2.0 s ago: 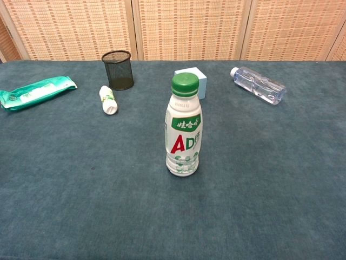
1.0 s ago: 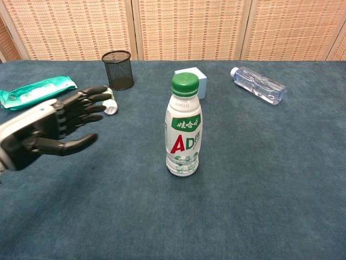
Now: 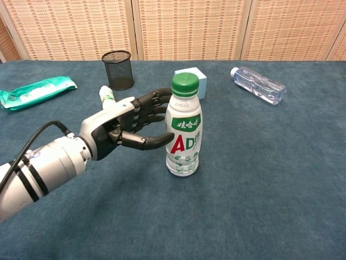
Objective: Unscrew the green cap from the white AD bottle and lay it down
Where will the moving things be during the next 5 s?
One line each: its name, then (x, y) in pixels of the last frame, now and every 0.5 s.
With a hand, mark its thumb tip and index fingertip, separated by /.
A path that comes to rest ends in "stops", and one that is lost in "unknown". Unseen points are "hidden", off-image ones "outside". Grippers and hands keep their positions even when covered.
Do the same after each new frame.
white AD bottle: (183, 131) (187, 131) (183, 129) (185, 133) (189, 134) (191, 135) (191, 136) (189, 134) (190, 134) stops
green bottle cap: (185, 83) (192, 83) (184, 81) (188, 84) (194, 86) (198, 87) (199, 88) (196, 84) (196, 85) (202, 86) (199, 87)
left robot hand: (174, 135)/(177, 91) (200, 137)/(198, 94) (202, 128)/(207, 101) (205, 130)/(201, 108) (209, 131)/(204, 109) (212, 132)/(206, 111) (212, 134)/(207, 113) (210, 132)/(204, 112) (210, 133)/(205, 113) (213, 136)/(208, 116) (212, 137)/(207, 116)
right robot hand: outside outside outside outside (237, 99)/(207, 76) (227, 101)/(197, 76) (220, 107)/(187, 82) (219, 111)/(184, 87) (237, 105)/(203, 77) (225, 105)/(190, 76) (215, 99)/(183, 71)

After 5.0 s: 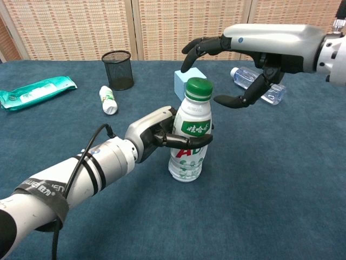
white AD bottle: (191, 136) (192, 138) (192, 138) (187, 135) (180, 132) (175, 130) (171, 125) (159, 115) (135, 109) (121, 146) (125, 151)
green bottle cap: (199, 87) (201, 88) (202, 88) (218, 79) (250, 98) (263, 147) (244, 175) (233, 183) stops
left robot hand: (212, 137)/(207, 116) (213, 139)/(208, 118) (214, 139)/(208, 118) (208, 136)/(203, 115) (201, 134)/(196, 112) (196, 132)/(190, 105) (190, 128)/(185, 94) (176, 119)/(175, 86) (151, 115)/(157, 81) (130, 163)/(153, 122) (145, 164)/(165, 114)
right robot hand: (215, 99)/(183, 71) (208, 97)/(182, 79) (207, 97)/(186, 84) (223, 89)/(203, 75) (256, 108)/(236, 95) (279, 143)/(252, 122) (283, 142)/(247, 106) (290, 127)/(255, 87) (301, 113)/(268, 72) (304, 116)/(270, 75) (303, 117)/(270, 76)

